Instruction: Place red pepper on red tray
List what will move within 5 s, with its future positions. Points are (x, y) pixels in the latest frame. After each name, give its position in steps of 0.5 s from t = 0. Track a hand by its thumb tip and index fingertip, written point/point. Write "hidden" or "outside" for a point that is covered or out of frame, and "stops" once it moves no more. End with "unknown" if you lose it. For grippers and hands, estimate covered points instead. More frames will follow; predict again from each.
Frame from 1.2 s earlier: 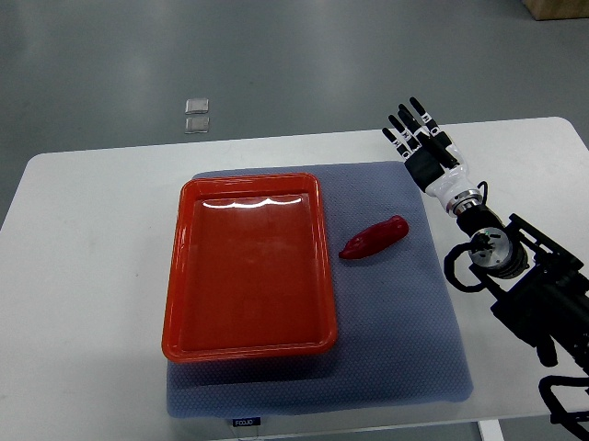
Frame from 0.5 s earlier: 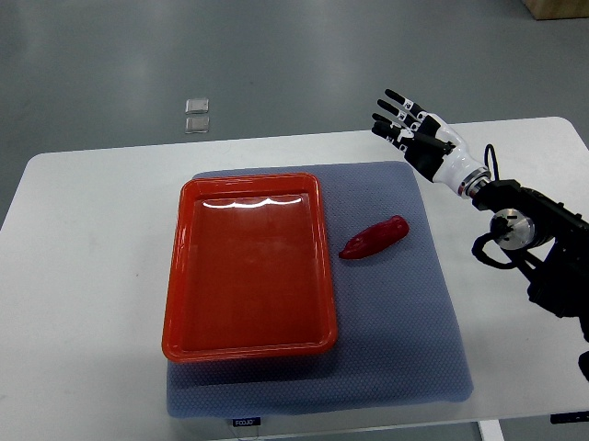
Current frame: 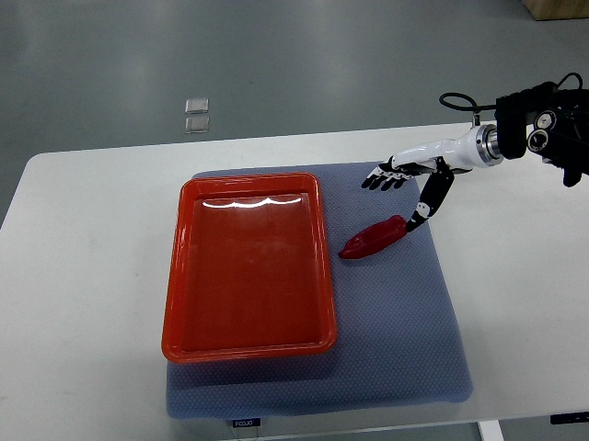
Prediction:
red pepper: (375, 238) (375, 238) (375, 238) (374, 239) (376, 242) (383, 218) (332, 205) (240, 214) (261, 227) (254, 250) (247, 267)
five-fingered robot hand: (409, 228)/(364, 186) (401, 237)/(358, 204) (394, 246)/(352, 222) (392, 254)/(353, 233) (387, 256)/(359, 239) (390, 231)/(368, 213) (342, 219)/(319, 198) (252, 227)/(229, 204) (270, 241)/(250, 217) (262, 264)/(243, 240) (242, 248)/(221, 215)

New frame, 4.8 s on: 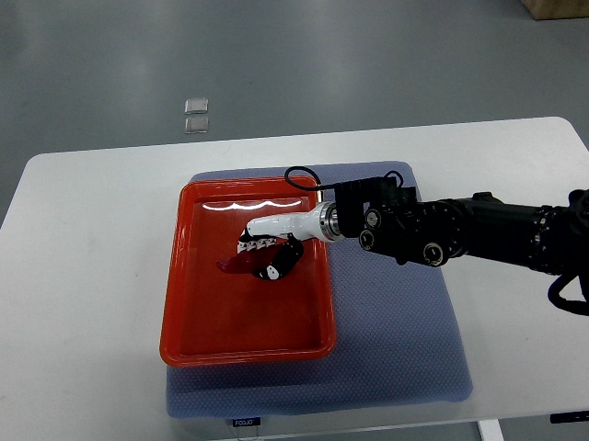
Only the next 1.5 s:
red pepper: (250, 262) (243, 275) (238, 280) (237, 275)
five-fingered robot hand: (259, 275)/(239, 251) (218, 209)/(195, 161) (260, 157)/(239, 101) (390, 131)/(377, 88)

